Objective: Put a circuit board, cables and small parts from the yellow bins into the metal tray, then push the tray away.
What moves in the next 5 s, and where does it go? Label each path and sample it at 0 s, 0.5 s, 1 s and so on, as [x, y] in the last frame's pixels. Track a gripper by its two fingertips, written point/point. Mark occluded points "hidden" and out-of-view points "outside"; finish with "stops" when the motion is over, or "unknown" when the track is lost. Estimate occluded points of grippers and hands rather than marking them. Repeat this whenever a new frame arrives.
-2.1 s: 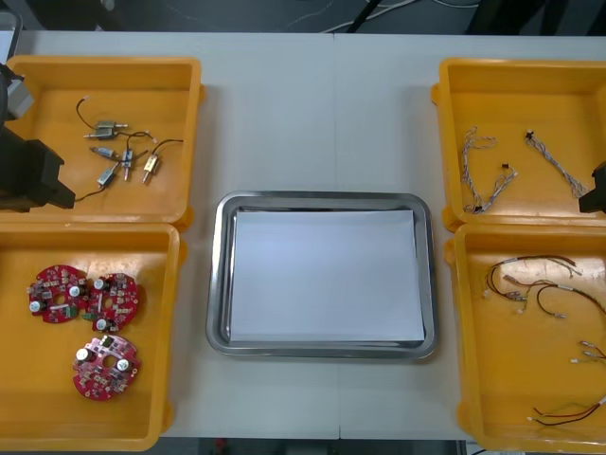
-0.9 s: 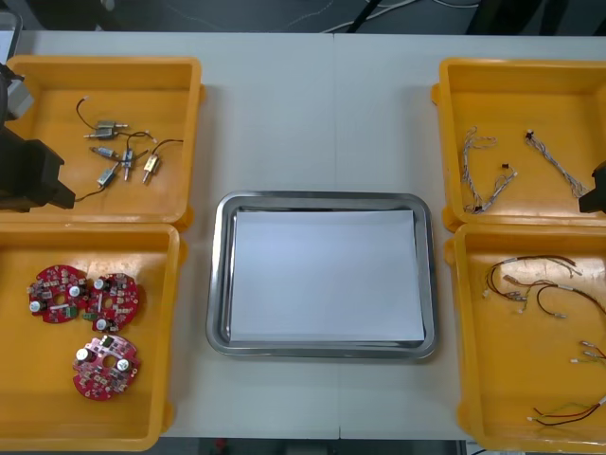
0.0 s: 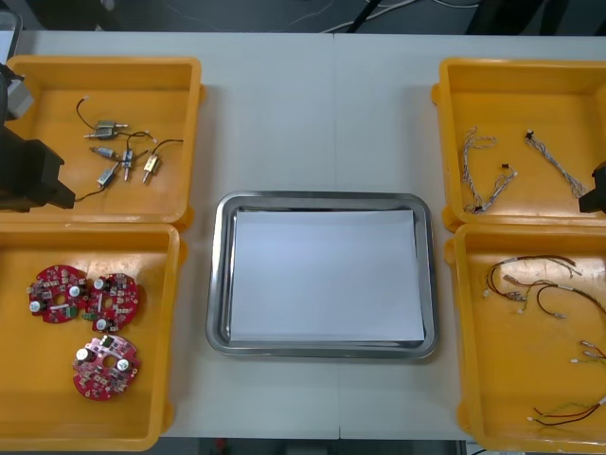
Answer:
robot's left gripper: [70, 204]/[32, 207] [70, 204]/[32, 207] [70, 204]/[32, 207] [76, 224]/[39, 224] [52, 236]/[14, 237] [34, 264]/outside [6, 270]/outside [11, 277]/outside [23, 278]/outside [40, 286]/[4, 295] [46, 283]/[11, 292]
robot's right gripper: [582, 208]/outside [582, 208]/outside [582, 208]/outside [579, 246]/outside outside outside outside outside [598, 345]/outside [588, 355]/[603, 330] [578, 364]/[592, 338]

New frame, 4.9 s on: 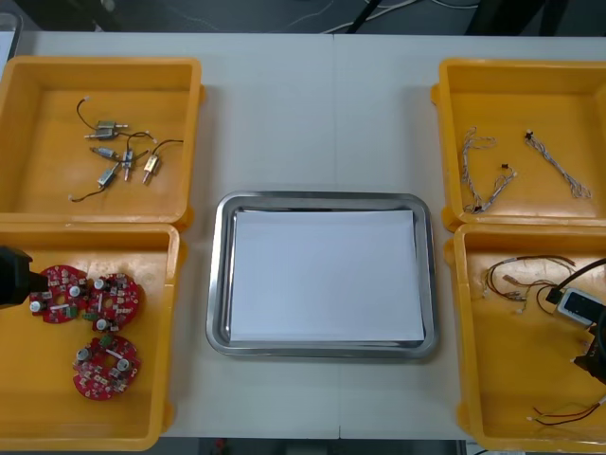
red, black and yellow cable: [580, 387] [580, 387] [580, 386] [579, 378] [577, 352] [571, 339] [568, 335] [558, 333] stops
robot's left gripper: [44, 285]/[9, 294] [47, 279]/[12, 286] [55, 272]/[22, 279] [63, 273]/[31, 281] [64, 291]/[31, 296] [73, 301]/[39, 304] [68, 331]/[34, 334] [71, 340]/[37, 341] [78, 345]/[44, 346] [93, 345]/[60, 346] [94, 351]/[66, 351]
robot's right gripper: [578, 362]/[591, 336] [579, 368]/[591, 342] [585, 357]/[586, 354] [586, 352]/[588, 349] [575, 312]/[577, 309] [570, 296]/[572, 293] [566, 295]/[570, 288] [559, 305]/[572, 280] [577, 303]/[600, 286] [582, 299]/outside [599, 321]/outside

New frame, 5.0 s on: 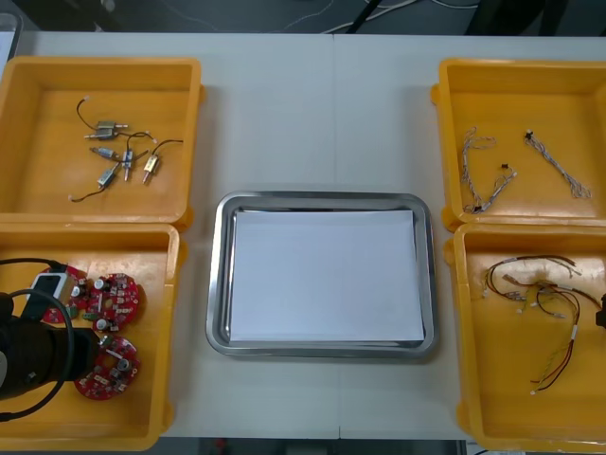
round red circuit board: [106, 368] [102, 366] [98, 364] [75, 364] [55, 362] stops
red, black and yellow cable: [557, 333] [557, 333] [557, 333] [557, 333] [557, 333] [558, 334] [555, 337] [541, 317] [527, 296] [513, 275] [486, 268]
robot's left gripper: [94, 351]/[66, 351] [85, 353]/[75, 353] [81, 351]/[71, 351] [55, 350]/[45, 349] [37, 347]/[27, 347] [43, 346]/[25, 345] [30, 348]/[1, 347] [33, 340]/[5, 339] [57, 338]/[32, 335] [59, 333]/[35, 330] [60, 335]/[38, 332]
robot's right gripper: [599, 321]/outside [563, 329]/[597, 339] [556, 332]/[588, 343] [559, 332]/[591, 344] [561, 333]/[581, 340] [568, 336]/[569, 337] [571, 338]/[572, 338] [599, 317]/[600, 317] [575, 299]/[576, 299] [529, 268]/[530, 267] [501, 260]/[502, 259]

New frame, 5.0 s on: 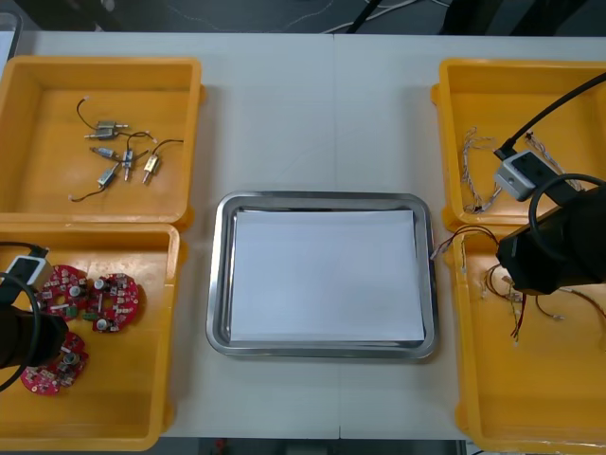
round red circuit board: [55, 362] [55, 362] [55, 362] [58, 362] [51, 360] [30, 355] [96, 285] [174, 268] [224, 268] [244, 284] [254, 291]
robot's left gripper: [60, 335]/[38, 332] [64, 340]/[42, 336] [65, 342]/[44, 338] [55, 341]/[50, 340] [57, 344]/[53, 343] [23, 329]/[19, 328] [87, 264]/[82, 264] [166, 246]/[161, 246] [213, 250]/[209, 251] [231, 267]/[226, 267] [246, 272]/[242, 272]

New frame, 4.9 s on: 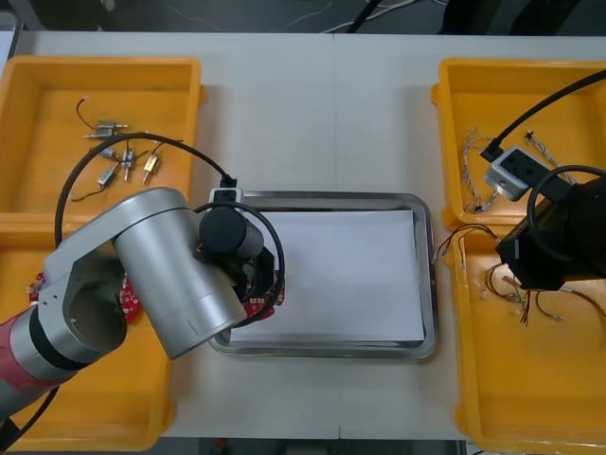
round red circuit board: [254, 290] [257, 296] [260, 301] stops
red, black and yellow cable: [488, 260] [488, 260] [488, 260] [488, 260] [488, 260] [488, 260] [488, 260] [488, 260] [488, 260] [477, 271] [436, 279]
robot's left gripper: [243, 272]/[239, 272] [252, 282]/[248, 282] [251, 282]/[246, 282] [251, 284]/[247, 284] [260, 284]/[239, 283] [257, 288]/[235, 287] [257, 276]/[224, 277] [219, 233]/[184, 234] [169, 188]/[134, 194] [112, 197]/[78, 198] [101, 184]/[69, 188]
robot's right gripper: [500, 252]/[501, 251] [500, 252]/[501, 251] [500, 252]/[501, 251] [500, 252]/[501, 251] [500, 252]/[501, 251] [500, 252]/[501, 251] [500, 252]/[501, 251] [500, 252]/[501, 251] [500, 252]/[501, 251] [491, 261]/[491, 260] [440, 271]/[440, 270]

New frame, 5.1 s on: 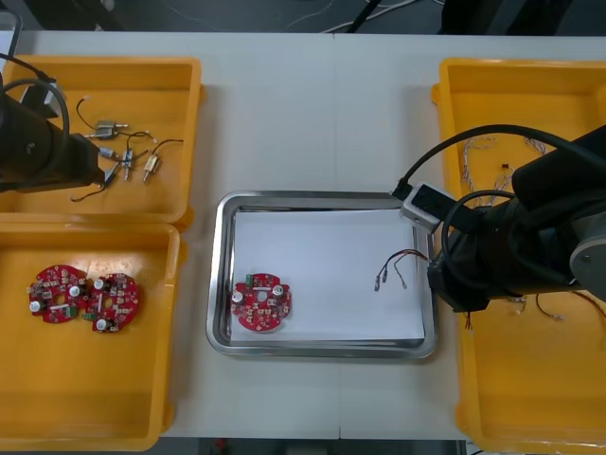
red, black and yellow cable: [426, 280] [394, 287] [377, 301] [370, 307] [365, 311] stops
small metal solenoid with wire: [105, 179] [105, 179] [105, 179] [105, 179] [105, 179] [105, 179] [105, 179] [106, 179] [109, 179] [101, 179] [80, 167]
robot's left gripper: [101, 178]/[70, 183] [101, 146]/[70, 152] [94, 146]/[63, 151] [103, 162]/[74, 158] [108, 171]/[80, 167] [122, 178]/[96, 170] [121, 181]/[96, 174] [123, 187]/[98, 180] [115, 186]/[109, 184] [109, 186]/[102, 185] [98, 178]/[90, 176]
robot's right gripper: [431, 270]/[432, 269] [390, 276]/[391, 275] [369, 288]/[369, 287] [365, 297]/[365, 296] [350, 311]/[355, 285] [350, 307]/[355, 276] [376, 285]/[384, 255] [403, 242]/[421, 216] [428, 202]/[460, 193] [476, 173]/[509, 184] [531, 164]/[563, 182]

